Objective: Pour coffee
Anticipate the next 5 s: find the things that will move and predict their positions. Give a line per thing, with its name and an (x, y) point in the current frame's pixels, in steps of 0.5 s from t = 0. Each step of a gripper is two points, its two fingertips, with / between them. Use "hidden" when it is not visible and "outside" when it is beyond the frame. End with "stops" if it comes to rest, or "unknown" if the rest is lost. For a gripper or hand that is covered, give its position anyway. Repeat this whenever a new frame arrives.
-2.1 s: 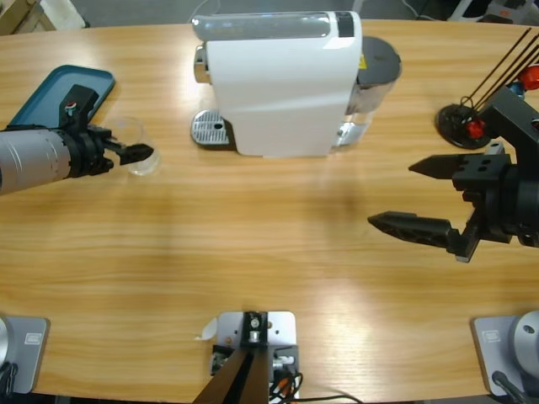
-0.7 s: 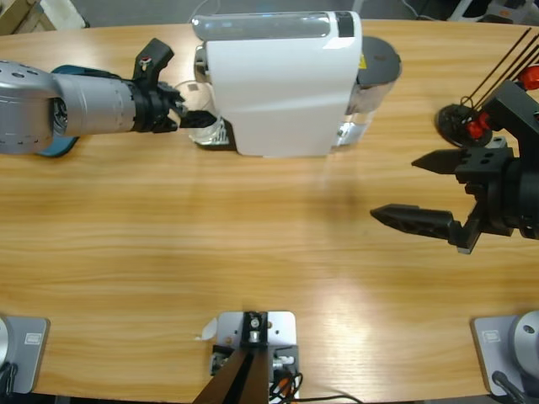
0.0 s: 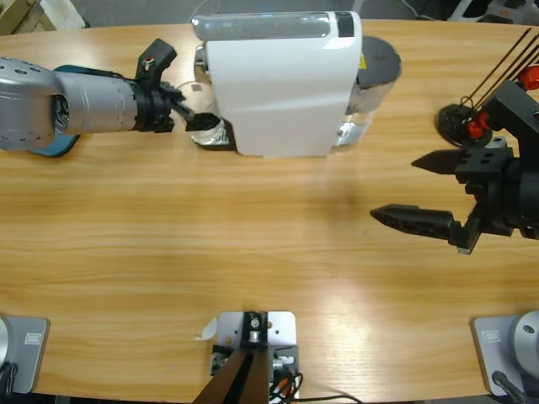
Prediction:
robot's left gripper: (177, 94)/(214, 121) (160, 88)/(198, 118) (56, 95)/(93, 134) (3, 97)/(37, 134) (7, 98)/(42, 135) (13, 93)/(48, 129) (13, 94)/(48, 130) (14, 94)/(49, 130) stops
robot's right gripper: (397, 218)/(434, 167) (397, 219)/(433, 168) (417, 178)/(429, 163) (405, 37)/(405, 37) outside outside (353, 4)/(353, 4) outside outside (354, 4)/(354, 4) outside

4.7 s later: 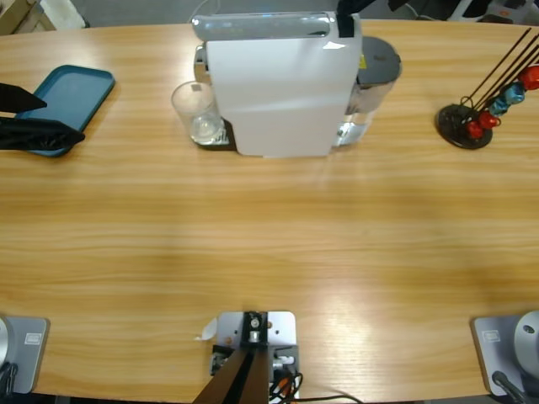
robot's left gripper: (15, 95)/(49, 131) (21, 97)/(52, 134) (40, 108)/(70, 151) (56, 126)/(82, 174) (44, 108)/(77, 151) (37, 101)/(71, 146) (36, 99)/(70, 144) (36, 101)/(71, 145) (38, 102)/(73, 147) stops
robot's right gripper: (351, 5)/(355, 1) (385, 12)/outside (407, 173)/(443, 117) (416, 210)/(448, 153) (411, 212)/(443, 156) (405, 214)/(437, 159) stops

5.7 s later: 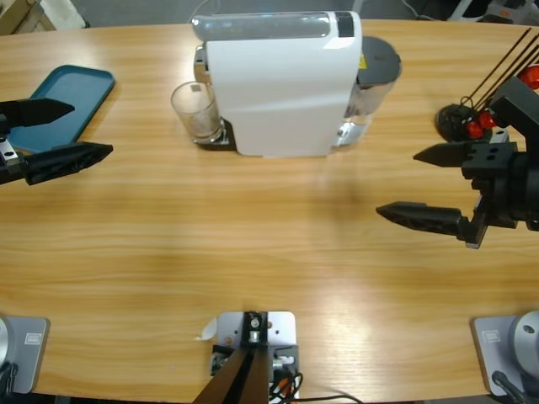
clear glass cup: (198, 113) (198, 113) (198, 113) (198, 113) (198, 113) (198, 113) (198, 113) (198, 113) (199, 114) (198, 113) (181, 106)
robot's left gripper: (42, 104)/(77, 149) (42, 104)/(77, 149) (51, 109)/(86, 153) (77, 95)/(114, 139) (120, 75)/(159, 112) (139, 88)/(173, 119) (163, 81)/(194, 109) (172, 94)/(201, 121) (179, 96)/(206, 121) (187, 96)/(201, 110) (188, 97)/(200, 108)
robot's right gripper: (404, 215)/(436, 160) (403, 215)/(436, 160) (399, 216)/(432, 163) (396, 217)/(429, 165) (394, 218)/(427, 167) (391, 220)/(424, 169) (387, 222)/(420, 172) (386, 222)/(419, 173) (385, 222)/(419, 173) (382, 223)/(415, 175) (381, 224)/(415, 176)

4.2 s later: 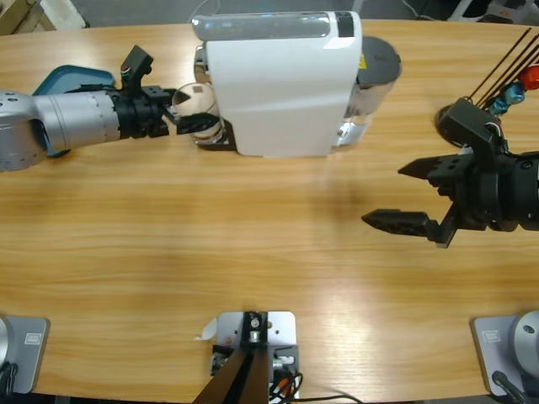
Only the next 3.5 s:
clear glass cup: (199, 114) (198, 112) (164, 100) (87, 85) (28, 75) (39, 84) (49, 92) (53, 95)
robot's left gripper: (181, 95)/(208, 119) (189, 97)/(201, 108) (156, 86)/(171, 95) (43, 56)/(63, 60) outside/(11, 57) (10, 86)/(46, 82) (3, 84)/(43, 81) (40, 120)/(63, 165)
robot's right gripper: (384, 223)/(417, 174) (382, 224)/(415, 176) (381, 224)/(415, 176) (381, 224)/(415, 176) (381, 225)/(414, 177) (379, 223)/(412, 175) (377, 223)/(410, 175) (375, 229)/(403, 183)

